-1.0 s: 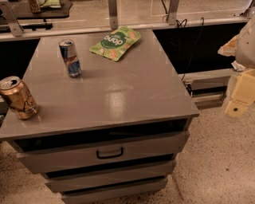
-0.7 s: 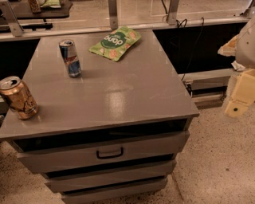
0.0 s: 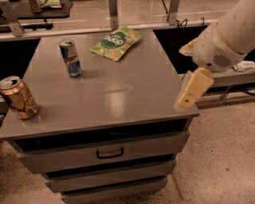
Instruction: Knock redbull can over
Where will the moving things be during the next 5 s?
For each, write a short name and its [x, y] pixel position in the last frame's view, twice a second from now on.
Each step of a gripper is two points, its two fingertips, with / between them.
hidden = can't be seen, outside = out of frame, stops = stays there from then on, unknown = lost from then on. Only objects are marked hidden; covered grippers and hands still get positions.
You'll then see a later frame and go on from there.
blue and silver Red Bull can: [70, 59] [70, 59] [70, 59] [70, 59] [70, 59] [69, 58] [63, 57] [58, 58] [63, 54] [74, 53] [90, 59]
robot gripper: [178, 109]/[180, 51] [148, 101]/[153, 45] [119, 93]/[126, 40] [98, 90]/[112, 42] [73, 83]/[90, 39] [57, 79]/[75, 37] [45, 72]/[60, 42] [48, 66]/[57, 48] [54, 61]/[63, 45] [66, 61]/[73, 44] [83, 69]/[88, 51]

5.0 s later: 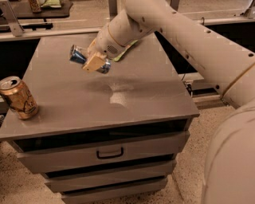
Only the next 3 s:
blue and silver Red Bull can: [90, 59] [102, 70] [108, 77] [111, 81] stops
robot gripper: [83, 69]/[88, 51] [96, 80]/[99, 62] [103, 87]/[105, 69] [106, 92]/[106, 73] [111, 95]/[110, 66] [121, 94]/[120, 56] [136, 88]/[140, 46]

